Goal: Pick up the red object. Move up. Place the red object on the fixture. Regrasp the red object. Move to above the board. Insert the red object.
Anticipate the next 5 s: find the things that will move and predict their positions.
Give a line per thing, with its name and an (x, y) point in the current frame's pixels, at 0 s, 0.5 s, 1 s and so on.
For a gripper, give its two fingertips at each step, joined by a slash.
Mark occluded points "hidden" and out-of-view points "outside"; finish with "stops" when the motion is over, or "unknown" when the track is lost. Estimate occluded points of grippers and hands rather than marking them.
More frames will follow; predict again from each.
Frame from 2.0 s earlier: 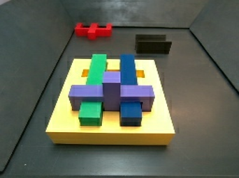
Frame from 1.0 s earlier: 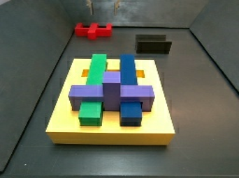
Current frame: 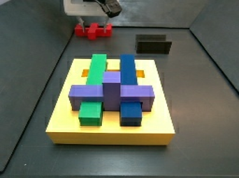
red three-pronged block: (93, 31) (93, 31) (93, 30) (92, 29) (93, 29) (92, 29) (93, 22) (95, 18) (104, 15) (114, 14) (124, 11)
robot gripper: (84, 32)/(105, 33) (83, 35)/(104, 36) (84, 35)/(101, 36) (86, 34)/(96, 35) (87, 34)/(96, 35) (86, 35)/(95, 35) (86, 28)/(96, 28) (88, 23)/(98, 24) (98, 20)/(108, 20) (108, 18)/(119, 18) (118, 14)/(129, 14)

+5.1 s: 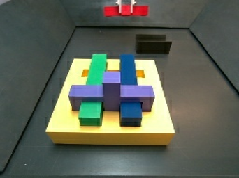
red three-pronged block: (126, 10) (134, 7) (141, 9) (149, 19) (156, 22) (163, 26) (158, 30) (155, 38) stops
robot gripper: (120, 13)/(131, 13) (128, 6)/(140, 6) (136, 5)/(149, 6) (145, 15)/(158, 16) (152, 20)/(165, 20) (159, 24)/(172, 24) (153, 28)/(166, 28) (152, 36)/(164, 35) (145, 35)/(171, 34) (148, 33)/(174, 32) (150, 25)/(177, 25)

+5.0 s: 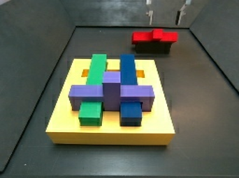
robot gripper: (150, 25)/(177, 25) (151, 21)/(178, 20) (151, 18)/(177, 17) (148, 17)/(175, 17) (145, 21)/(171, 22) (144, 29)/(169, 30) (143, 35)/(168, 36) (143, 36)/(168, 38) (148, 38)/(159, 39) (149, 37)/(160, 38) (150, 36)/(161, 37)

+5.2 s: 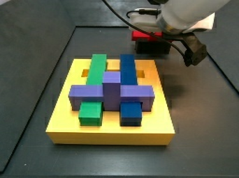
red three-pronged block: (154, 37) hidden hidden hidden hidden hidden (117, 0) (117, 12) (116, 35) (113, 45) (112, 53)
robot gripper: (150, 36)/(162, 36) outside outside outside outside outside outside (108, 9)/(129, 10) (106, 26)/(126, 27) (103, 39)/(122, 39) (102, 48)/(121, 49)

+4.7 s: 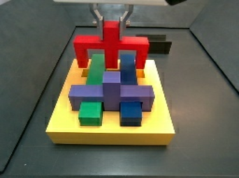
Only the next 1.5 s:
red three-pronged block: (111, 46) (112, 56) (112, 59) (114, 63)
robot gripper: (102, 40)/(121, 41) (103, 51)/(121, 52) (103, 54)/(121, 55) (106, 57)/(123, 58)

